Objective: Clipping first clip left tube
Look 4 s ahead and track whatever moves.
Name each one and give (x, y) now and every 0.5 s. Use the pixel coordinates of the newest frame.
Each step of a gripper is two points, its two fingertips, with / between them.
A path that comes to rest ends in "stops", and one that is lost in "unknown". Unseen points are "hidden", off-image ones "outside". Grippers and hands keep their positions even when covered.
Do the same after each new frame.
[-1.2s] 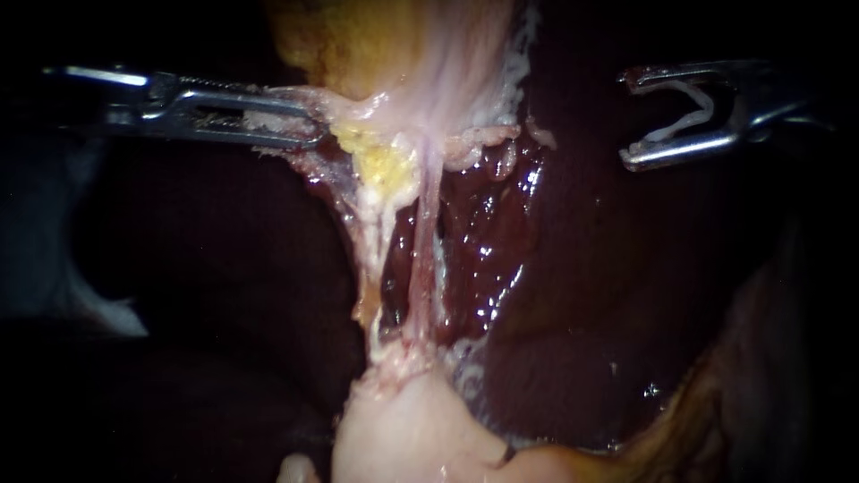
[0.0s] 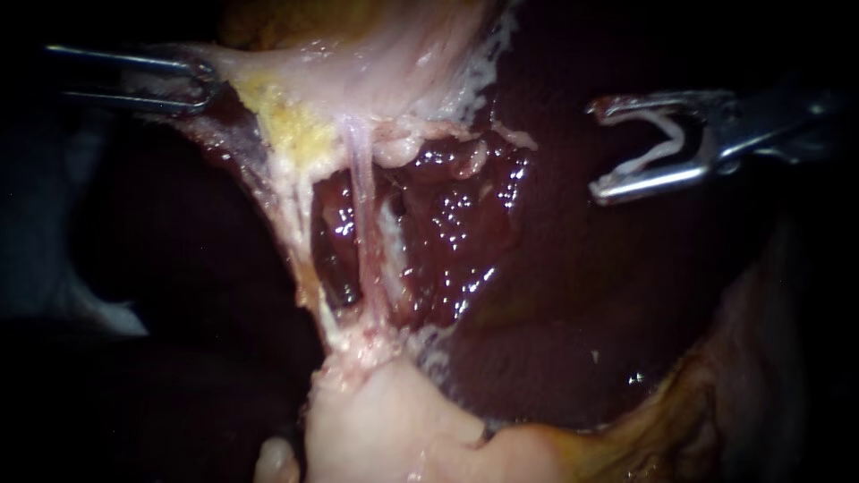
white plastic clip: (646, 142) (549, 220) (457, 289) (406, 305) (385, 310) (343, 333) (306, 347) (289, 358) (271, 370)
whitish tissue tube: (302, 259) (303, 259) (303, 259) (303, 261) (303, 263) (301, 266) (296, 272) (287, 280) (279, 288)
thin pink tissue tube: (366, 227) (367, 227) (367, 227) (366, 229) (365, 230) (365, 232) (362, 236) (358, 241) (353, 247)
right gripper: (591, 107)/(593, 196) (491, 186)/(496, 279) (397, 259)/(404, 352) (349, 279)/(355, 364) (336, 282)/(334, 367) (297, 309)/(295, 390) (258, 325)/(261, 394) (242, 346)/(242, 394) (225, 367)/(224, 393)

